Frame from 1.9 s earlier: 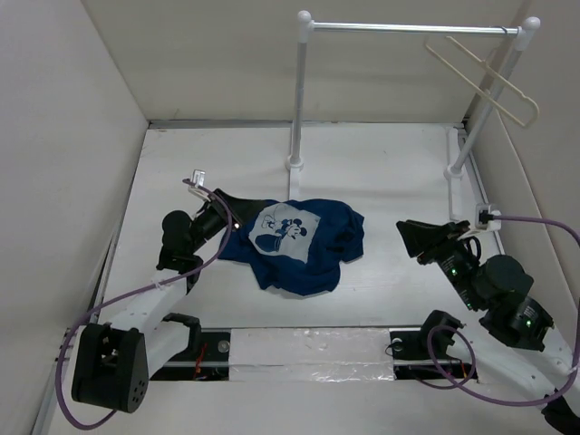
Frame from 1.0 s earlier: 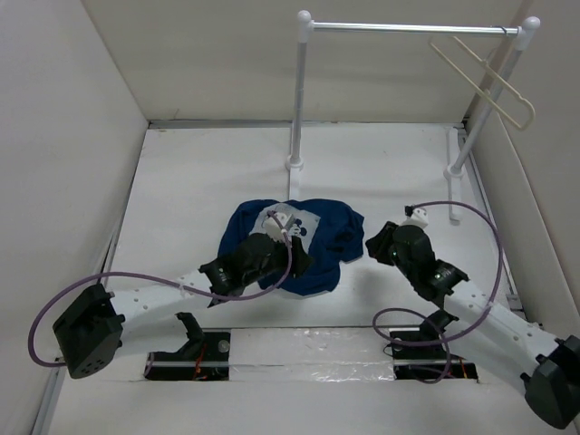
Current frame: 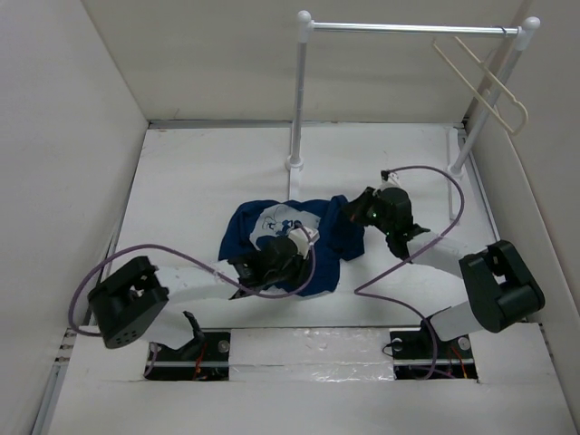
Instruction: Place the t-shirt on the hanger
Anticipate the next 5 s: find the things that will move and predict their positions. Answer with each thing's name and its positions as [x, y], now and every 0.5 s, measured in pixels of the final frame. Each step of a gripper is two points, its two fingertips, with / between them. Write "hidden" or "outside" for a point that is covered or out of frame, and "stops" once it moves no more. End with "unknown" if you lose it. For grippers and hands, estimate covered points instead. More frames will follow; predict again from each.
robot's left gripper: [308, 272]/[308, 272] [305, 278]/[307, 279] [306, 256]/[312, 259] [317, 236]/[326, 243] [321, 225]/[327, 231] [320, 219]/[320, 220] [318, 209]/[318, 209] [306, 212]/[306, 212] [312, 205]/[312, 205] [319, 207]/[319, 207] [316, 213]/[316, 213]
robot's right gripper: [343, 204]/[343, 204] [317, 155]/[324, 155] [341, 200]/[341, 200] [351, 237]/[352, 237] [359, 249]/[361, 249] [355, 256]/[361, 256] [341, 262]/[350, 263] [331, 255]/[331, 255] [343, 261]/[350, 262] [379, 188]/[379, 188] [476, 84]/[504, 99]

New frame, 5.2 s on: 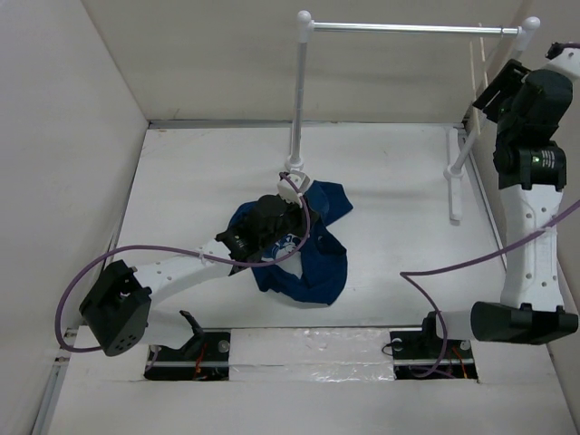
cream clothes hanger: [480, 78] [478, 79] [481, 79] [483, 80] [475, 80] [442, 112] [410, 153] [386, 229] [372, 239] [359, 239] [342, 229]
robot's left gripper: [317, 214]/[317, 214] [320, 217]/[320, 217] [321, 218]/[321, 218] [322, 218]/[322, 218] [322, 218]/[322, 218] [322, 218]/[322, 218] [321, 217]/[321, 217] [316, 196]/[316, 196] [314, 183]/[314, 183] [318, 185]/[318, 185] [313, 181]/[313, 181]
robot's right gripper: [491, 84]/[517, 97] [479, 79]/[500, 87] [480, 86]/[492, 91] [482, 92]/[486, 94] [483, 82]/[485, 83] [476, 91]/[478, 91] [402, 177]/[403, 177] [396, 248]/[397, 248] [386, 260]/[387, 259] [371, 254]/[372, 254] [352, 242]/[353, 241]

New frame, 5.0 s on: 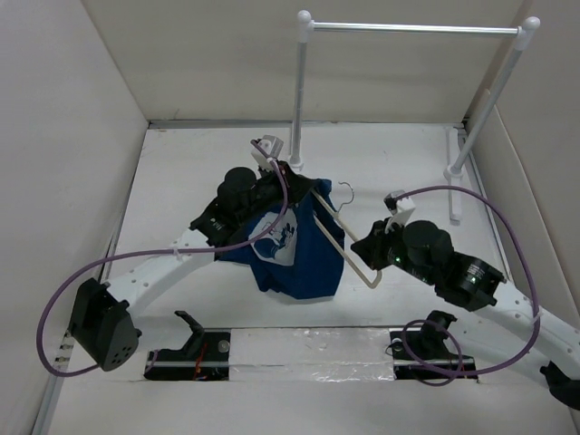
blue t-shirt: [290, 237] [284, 232] [287, 227] [294, 204] [306, 193] [321, 195] [318, 196] [318, 195] [320, 194] [312, 189] [304, 184]
cream clothes hanger: [342, 229] [327, 235] [334, 227] [330, 191] [343, 178] [367, 185] [363, 189] [363, 187] [367, 187] [348, 180] [324, 166]
robot's left gripper: [313, 181]/[313, 181] [293, 165]/[293, 165] [299, 169]/[299, 169] [318, 176]/[318, 176] [280, 158]/[302, 168] [303, 150]/[323, 161] [322, 144]/[322, 144] [303, 139]/[316, 147] [316, 141]/[316, 141] [307, 168]/[307, 168] [300, 191]/[300, 191]
robot's right gripper: [352, 242]/[353, 241] [337, 250]/[339, 250] [350, 247]/[352, 247] [336, 211]/[338, 211] [357, 204]/[359, 203] [375, 216]/[377, 216] [370, 219]/[371, 218] [369, 217]/[370, 216] [379, 219]/[380, 218] [361, 208]/[362, 207] [336, 193]/[338, 193]

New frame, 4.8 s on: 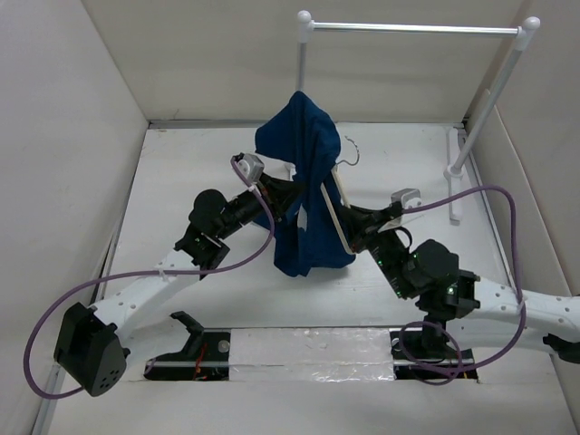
blue t-shirt: [304, 185] [304, 182] [320, 181] [317, 185] [314, 191] [314, 194] [310, 193] [303, 189] [308, 183] [301, 189] [295, 193]
cream clothes hanger: [328, 173] [319, 156] [352, 152] [353, 163] [347, 179] [350, 185] [338, 181] [315, 169] [327, 158] [318, 172] [310, 183]
robot's left gripper: [305, 185]/[305, 185] [290, 192]/[290, 192] [292, 187]/[296, 190] [308, 148]/[325, 159] [313, 140]/[333, 153] [323, 143]/[338, 156] [320, 175]/[320, 175] [308, 182]/[308, 182] [286, 178]/[304, 187] [301, 156]/[317, 159] [304, 154]/[316, 152]
robot's right gripper: [343, 201]/[345, 201] [336, 183]/[338, 183] [362, 180]/[363, 180] [357, 195]/[359, 195] [358, 211]/[359, 210] [363, 216]/[364, 216] [356, 209]/[358, 208] [328, 192]/[330, 192] [339, 187]/[340, 186] [325, 205]/[327, 204] [320, 215]/[322, 214]

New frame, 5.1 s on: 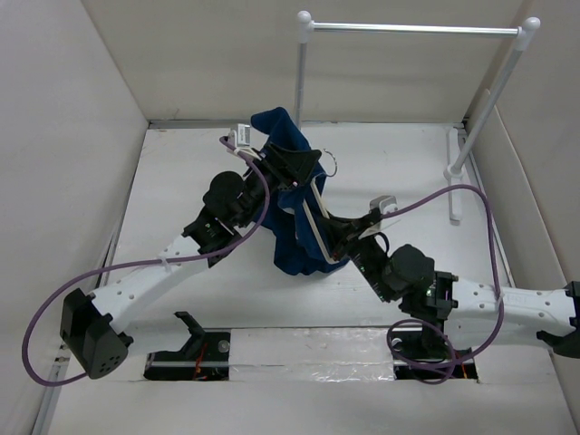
blue t-shirt: [294, 194] [284, 194] [276, 205] [276, 206] [276, 205] [274, 200] [274, 198] [277, 208] [278, 236] [282, 253] [281, 253]
cream clothes hanger: [309, 185] [288, 187] [261, 204] [259, 208] [260, 206] [264, 195] [265, 184] [271, 193] [272, 221] [273, 246] [272, 246]
robot's left gripper: [305, 153]/[316, 151] [295, 159]/[296, 158] [267, 181]/[268, 181] [266, 184]/[267, 184] [267, 185]/[267, 185] [267, 168]/[268, 167] [266, 156]/[267, 155] [275, 161]/[276, 161] [280, 199]/[281, 199] [281, 220]/[282, 220] [281, 219]/[281, 218]
robot's right gripper: [319, 215]/[320, 214] [299, 220]/[301, 219] [307, 235]/[307, 235] [300, 252]/[311, 242] [297, 245]/[302, 241] [300, 263]/[300, 263] [309, 274]/[309, 274] [292, 255]/[292, 255] [286, 260]/[287, 259] [285, 263]/[287, 261] [275, 256]/[284, 251]

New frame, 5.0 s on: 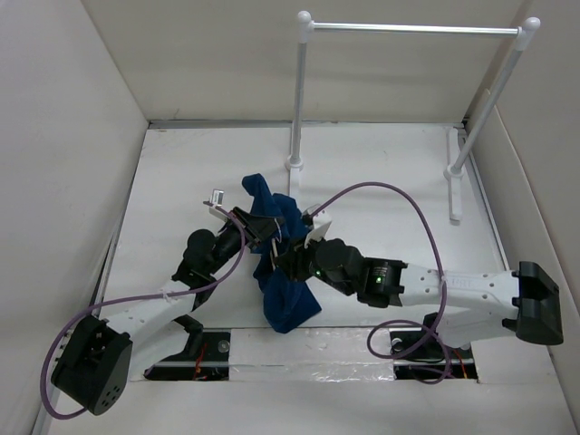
blue t-shirt: [281, 253] [280, 252] [285, 250] [290, 252] [293, 253] [292, 252] [290, 245] [286, 241] [289, 248] [310, 247] [308, 226]
cream clothes hanger: [272, 246] [270, 247] [285, 242] [294, 246] [295, 247] [295, 246] [299, 249] [292, 251] [292, 246] [310, 220] [316, 205]
robot's left gripper: [281, 219]/[281, 218] [281, 219]/[281, 218] [268, 203]/[277, 199] [228, 181]/[238, 174] [246, 180]/[249, 174] [250, 174]/[250, 174] [229, 154]/[229, 154] [221, 124]/[221, 124] [219, 115]/[219, 115] [199, 132]/[206, 129] [226, 150]/[234, 152]
robot's right gripper: [275, 256]/[284, 251] [270, 249]/[275, 247] [291, 242]/[292, 242] [301, 243]/[302, 243] [301, 246]/[302, 246] [302, 245]/[303, 244] [309, 248]/[310, 248] [308, 266]/[309, 266] [308, 263]/[309, 262] [320, 224]/[320, 223] [326, 199]/[327, 199]

